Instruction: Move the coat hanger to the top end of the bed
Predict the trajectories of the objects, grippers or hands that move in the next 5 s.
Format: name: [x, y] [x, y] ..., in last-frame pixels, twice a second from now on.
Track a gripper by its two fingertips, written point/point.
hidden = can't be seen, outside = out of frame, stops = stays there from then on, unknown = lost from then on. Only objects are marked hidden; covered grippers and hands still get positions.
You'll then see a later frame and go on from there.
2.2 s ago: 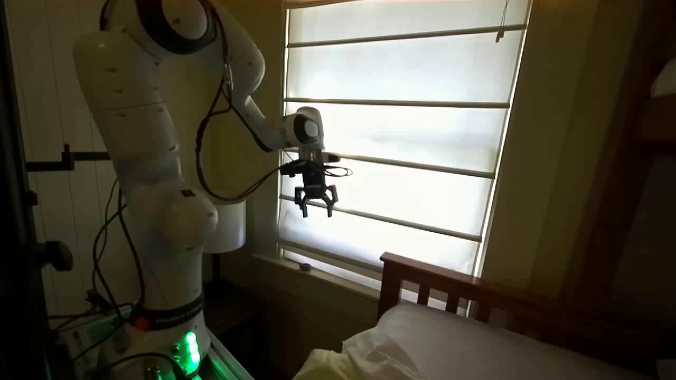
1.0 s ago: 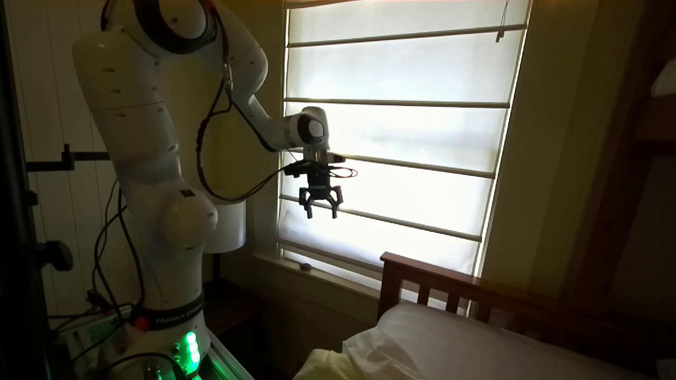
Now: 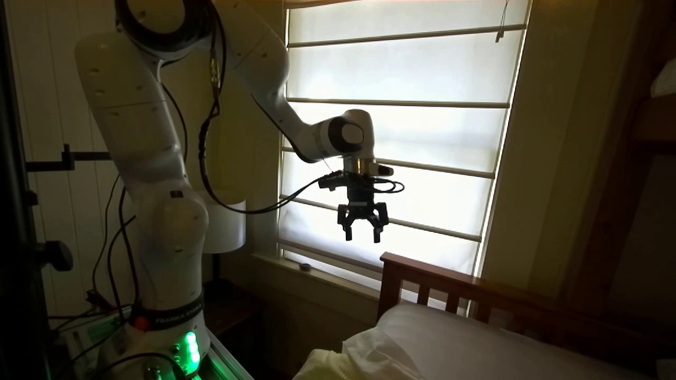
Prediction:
gripper: [378, 241]/[352, 240] [407, 249]/[377, 253] [430, 321]/[395, 315] [440, 337]/[406, 330] [449, 364]/[427, 341] outside/[464, 361] outside/[475, 363] outside outside outside outside

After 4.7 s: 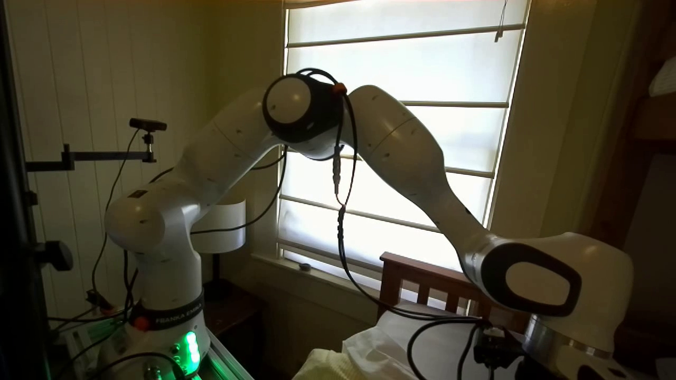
white coat hanger: hidden hidden hidden hidden hidden hidden hidden hidden hidden [581, 357] [554, 341]
gripper: outside outside outside outside outside outside outside outside outside outside [483, 323]/[483, 322]

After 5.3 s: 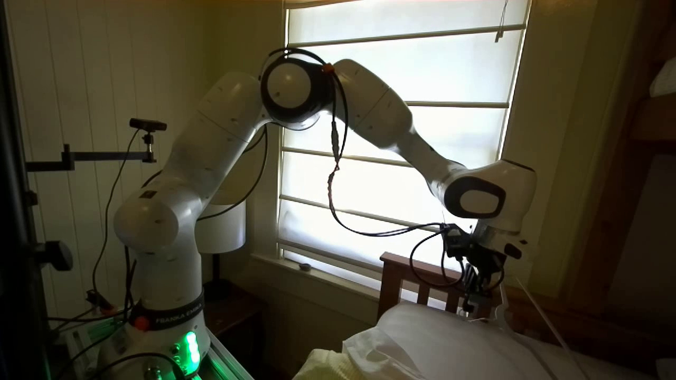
white coat hanger: [528, 326] [527, 326] [507, 315] [485, 309] [465, 333] [457, 341] stops
gripper: [468, 311]/[468, 310] [468, 312]/[468, 311] [449, 285]/[449, 284] [436, 277]/[436, 276] [449, 285]/[444, 274] [468, 320]/[450, 300] [468, 341]/[441, 317] [471, 343]/[439, 320] [477, 358]/[440, 340] [478, 353]/[440, 338] [473, 349]/[440, 345]

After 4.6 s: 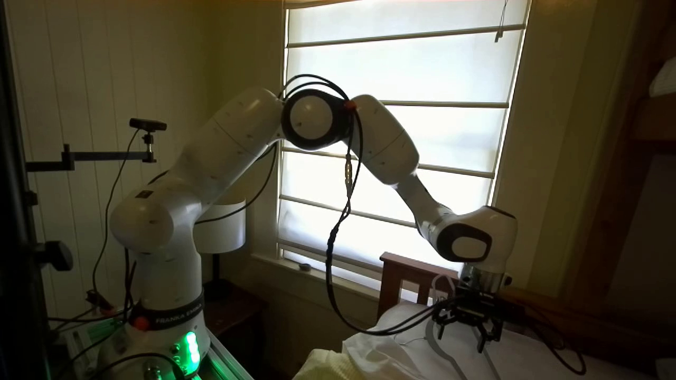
white coat hanger: [454, 341] [454, 341] [454, 341] [454, 341] [454, 341] [459, 341] [473, 325] [483, 291] [495, 262] [507, 253] [512, 251]
gripper: [478, 351]/[441, 338] [470, 350]/[437, 348] [463, 367]/[435, 370] [470, 372]/[440, 375] [478, 368]/[450, 371] [471, 376]/[458, 376] [473, 358]/[469, 358] [466, 309]/[461, 308] [465, 284]/[460, 282] [472, 273]/[467, 271] [466, 274]/[461, 272]

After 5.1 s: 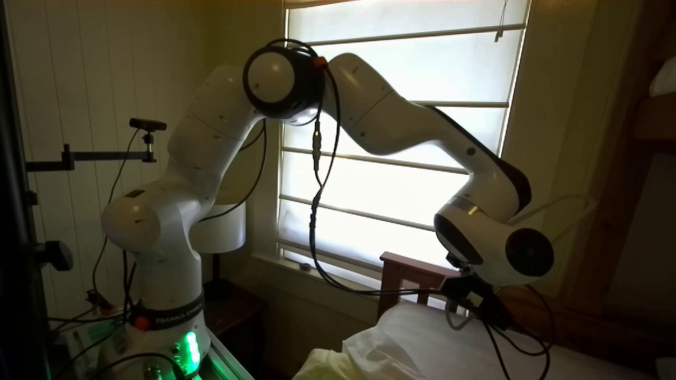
white coat hanger: [511, 250] [532, 213] [561, 198] [572, 219] [570, 224] [537, 232] [513, 243] [505, 258] [487, 279] [485, 288] [485, 301]
gripper: [465, 274]/[461, 272] [472, 235]/[468, 232] [487, 211]/[483, 208] [484, 222]/[482, 217] [484, 228]/[481, 224] [462, 228]/[461, 224] [457, 239]/[456, 235] [458, 243]/[457, 239] [453, 253]/[453, 249] [450, 257]/[450, 253] [445, 278]/[445, 274]

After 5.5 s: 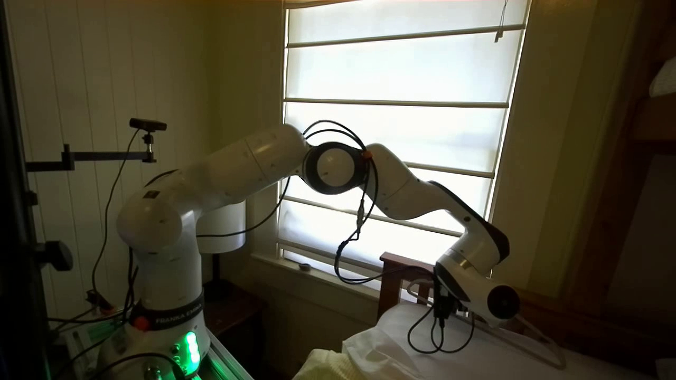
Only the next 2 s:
white coat hanger: [485, 316] [486, 314] [487, 313] [486, 324] [485, 336]
gripper: [452, 289]/[452, 282] [457, 291]/[455, 269] [452, 285]/[447, 256] [465, 284]/[459, 266] [455, 269]/[453, 263]

